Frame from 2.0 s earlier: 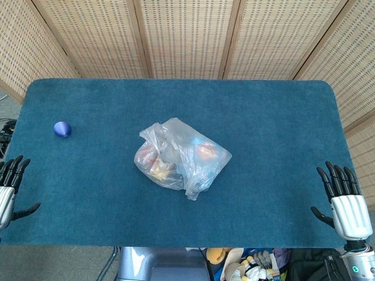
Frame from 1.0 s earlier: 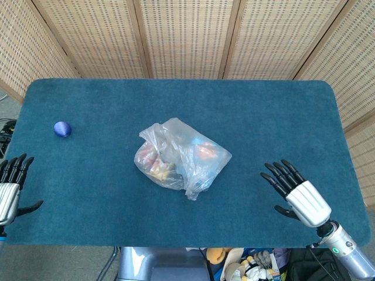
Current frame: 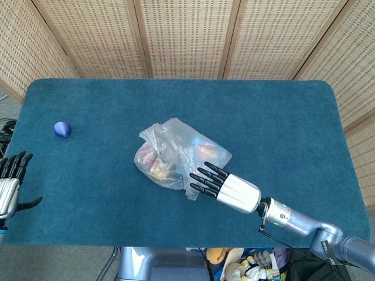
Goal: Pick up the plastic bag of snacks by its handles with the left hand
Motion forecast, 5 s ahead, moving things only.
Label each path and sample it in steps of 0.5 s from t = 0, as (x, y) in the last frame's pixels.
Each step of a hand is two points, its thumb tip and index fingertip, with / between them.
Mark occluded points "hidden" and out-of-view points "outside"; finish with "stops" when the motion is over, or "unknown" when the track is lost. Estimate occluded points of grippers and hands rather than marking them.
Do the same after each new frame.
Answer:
clear plastic bag of snacks: (180, 158) (180, 158) (180, 157) (177, 154) (172, 150) (174, 152) (175, 153) (176, 152) (177, 151) stops
left robot hand: (43, 197)/(33, 154) (43, 197)/(33, 154) (44, 197)/(35, 154) (44, 197)/(35, 154) (44, 197)/(35, 155) (44, 197)/(35, 155) (45, 197)/(36, 155) (46, 197)/(38, 154) (58, 195)/(50, 151) (82, 190)/(79, 144) (111, 183)/(114, 132)
right robot hand: (215, 196)/(190, 184) (197, 191)/(171, 181) (192, 184)/(165, 167) (196, 177)/(171, 147) (193, 167)/(180, 133) (190, 162)/(185, 123) (192, 154)/(194, 112) (195, 147)/(203, 102) (201, 141)/(211, 93) (207, 137)/(219, 88) (210, 137)/(222, 87)

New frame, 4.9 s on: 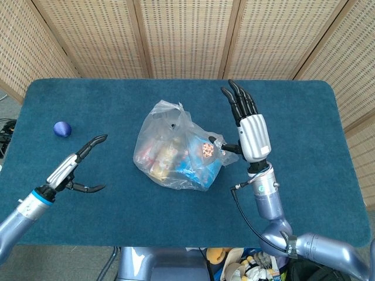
clear plastic bag of snacks: (179, 150) (179, 150) (179, 149) (180, 150) (181, 149) (182, 150) (183, 151) (183, 151) (186, 152) stops
left robot hand: (105, 186)/(107, 135) (134, 170)/(140, 120) (152, 169)/(161, 121) (167, 158)/(175, 112) (181, 149)/(189, 106) (188, 136)/(198, 105) (177, 128)/(195, 114) (167, 119)/(194, 113) (166, 126)/(196, 127) (170, 136)/(198, 138) (175, 137)/(204, 136)
right robot hand: (209, 137)/(221, 87) (212, 136)/(225, 86) (214, 135)/(229, 84) (215, 134)/(229, 84) (216, 133)/(231, 83) (220, 132)/(235, 82) (223, 131)/(238, 81) (225, 130)/(241, 80) (226, 130)/(243, 79) (229, 129)/(247, 77) (227, 128)/(245, 74)

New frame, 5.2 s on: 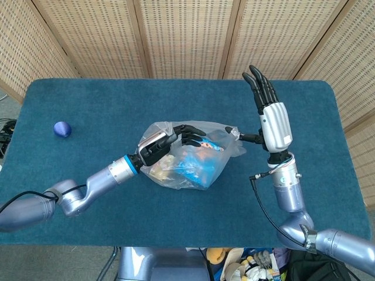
left robot hand: (176, 136)/(206, 135) (183, 138)/(212, 137) (189, 142)/(217, 140) (195, 144)/(220, 140) (202, 145)/(219, 140) (208, 146)/(219, 142) (212, 150)/(223, 146) (218, 151)/(225, 148) (221, 152)/(223, 148) (222, 152)/(227, 148) (222, 151)/(229, 146)
right robot hand: (226, 128)/(243, 73) (219, 129)/(231, 75) (216, 128)/(228, 73) (214, 129)/(225, 73) (213, 129)/(222, 74) (211, 130)/(220, 74) (211, 130)/(220, 74) (211, 130)/(220, 74) (207, 132)/(215, 75) (198, 135)/(200, 78) (192, 137)/(190, 81)

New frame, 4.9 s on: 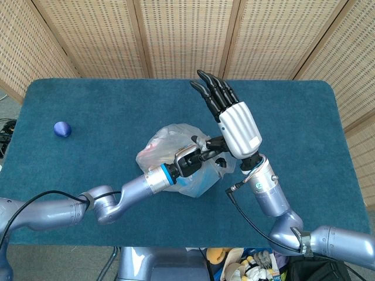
left robot hand: (221, 151)/(229, 146) (222, 150)/(231, 146) (221, 151)/(233, 146) (222, 149)/(238, 144) (222, 149)/(243, 143) (223, 149)/(246, 143) (223, 150)/(249, 142) (224, 151)/(251, 142) (226, 150)/(253, 141) (228, 148)/(254, 140) (227, 150)/(245, 150)
right robot hand: (192, 137)/(190, 81) (195, 137)/(193, 80) (199, 132)/(195, 75) (203, 139)/(191, 84) (206, 141)/(193, 89) (210, 143)/(200, 93) (221, 148)/(206, 100) (234, 154)/(218, 104) (246, 158)/(234, 107) (275, 159)/(270, 107) (310, 163)/(313, 113)

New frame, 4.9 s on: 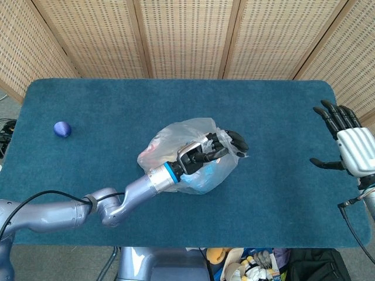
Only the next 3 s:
clear plastic bag of snacks: (189, 157) (186, 157) (184, 157) (183, 157) (184, 158) (185, 161) (182, 156)
left robot hand: (228, 150)/(248, 149) (225, 149)/(233, 155) (219, 147)/(218, 155) (213, 146)/(208, 150) (208, 146)/(201, 145) (202, 140)/(195, 140) (199, 125)/(190, 125)
right robot hand: (310, 159)/(313, 108) (310, 178)/(315, 132) (306, 188)/(314, 144) (303, 190)/(314, 147) (302, 191)/(314, 149) (304, 192)/(319, 150) (306, 191)/(322, 149)

